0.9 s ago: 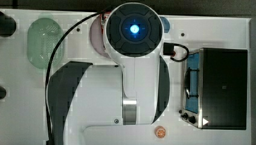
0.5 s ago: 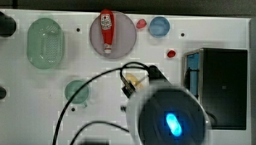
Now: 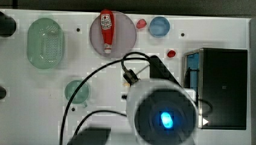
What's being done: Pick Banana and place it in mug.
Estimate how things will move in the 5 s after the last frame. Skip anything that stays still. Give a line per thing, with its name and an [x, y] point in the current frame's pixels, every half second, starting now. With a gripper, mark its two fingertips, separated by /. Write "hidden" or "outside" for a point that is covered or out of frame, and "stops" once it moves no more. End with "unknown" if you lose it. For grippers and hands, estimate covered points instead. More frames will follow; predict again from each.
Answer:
yellow peeled toy banana: [134, 82] hidden hidden hidden [134, 82] [134, 78] [137, 76] [137, 75] hidden [87, 91] [65, 91]
gripper: [151, 103]/[133, 80] [141, 97]/[126, 82] [138, 90]/[122, 80] [141, 91]/[127, 81] [139, 92]/[129, 85] [137, 84]/[130, 79] [140, 87]/[132, 81] [142, 88]/[133, 82] [123, 97]/[112, 89] [82, 105]/[74, 98] [60, 103]/[53, 96]

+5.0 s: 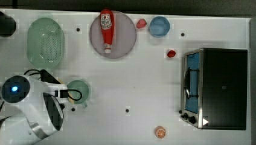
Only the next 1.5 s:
yellow peeled toy banana: [63, 91] [77, 87] [81, 88] hidden
gripper: [60, 102]/[52, 96] [74, 97]/[67, 90] [77, 98]/[65, 85] [81, 97]/[68, 84]

